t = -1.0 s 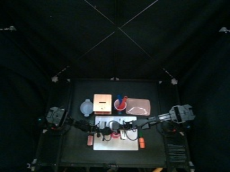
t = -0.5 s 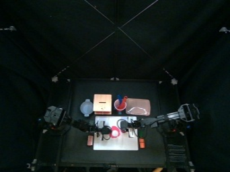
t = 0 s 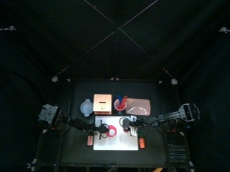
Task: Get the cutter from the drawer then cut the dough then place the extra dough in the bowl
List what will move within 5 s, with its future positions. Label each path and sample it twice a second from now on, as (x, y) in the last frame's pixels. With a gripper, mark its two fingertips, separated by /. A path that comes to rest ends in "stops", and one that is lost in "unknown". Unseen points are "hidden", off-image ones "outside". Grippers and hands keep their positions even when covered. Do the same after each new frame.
pink dough ring: (111, 131) (113, 131) (112, 131) (112, 131) (112, 131) (112, 131) (112, 131) (112, 131) (111, 125) (102, 110) (90, 104)
left gripper: (107, 131)/(107, 130) (107, 131)/(107, 129) (107, 132)/(107, 128) (108, 131)/(109, 125) (109, 132)/(110, 125) (109, 132)/(110, 126) (109, 131)/(110, 128) (109, 130)/(109, 129) (108, 124)/(108, 123) (99, 109)/(98, 108) (87, 104)/(87, 102)

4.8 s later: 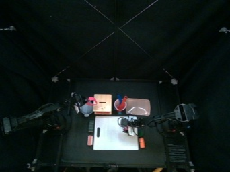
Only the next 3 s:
pink dough ring: (92, 101) (87, 107) stops
left gripper: (89, 101)/(88, 99) (85, 107)/(84, 105) (86, 107)/(86, 106) (87, 108)/(86, 106) (87, 108)/(87, 106) (88, 107)/(87, 104) (87, 107)/(85, 104)

